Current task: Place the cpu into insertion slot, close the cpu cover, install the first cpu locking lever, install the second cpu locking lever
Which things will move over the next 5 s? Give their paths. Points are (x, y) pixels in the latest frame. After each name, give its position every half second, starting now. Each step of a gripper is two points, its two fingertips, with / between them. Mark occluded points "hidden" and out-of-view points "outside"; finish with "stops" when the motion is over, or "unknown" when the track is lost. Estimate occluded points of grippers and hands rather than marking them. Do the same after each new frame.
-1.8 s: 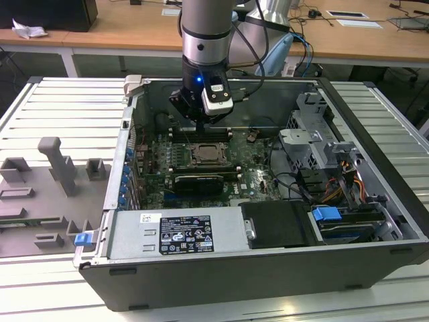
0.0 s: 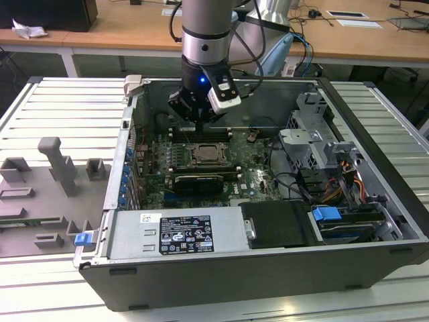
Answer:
gripper: (199, 137)/(198, 137) (199, 137)/(198, 137) (198, 137)/(198, 137) (198, 137)/(198, 137) (198, 137)/(198, 137) (197, 138)/(197, 137) (194, 138)/(194, 138) (192, 138)/(191, 138) (189, 138)/(189, 138) (183, 138)/(183, 138) (177, 137)/(177, 137)

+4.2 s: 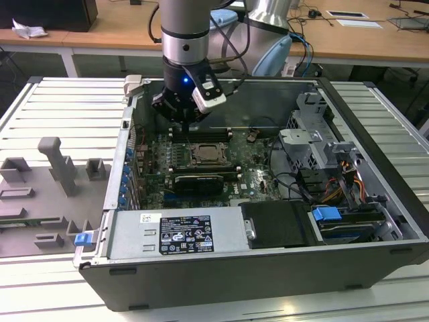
metal cpu locking lever: (185, 134) (185, 134) (185, 134) (185, 134) (185, 134) (198, 136) (205, 138) stops
gripper: (187, 138)/(186, 138) (180, 138)/(179, 138) (176, 136)/(176, 136) (174, 133)/(173, 133) (173, 131)/(173, 131) (176, 131)/(175, 131) (178, 131)/(177, 131) (180, 131)/(180, 131) stops

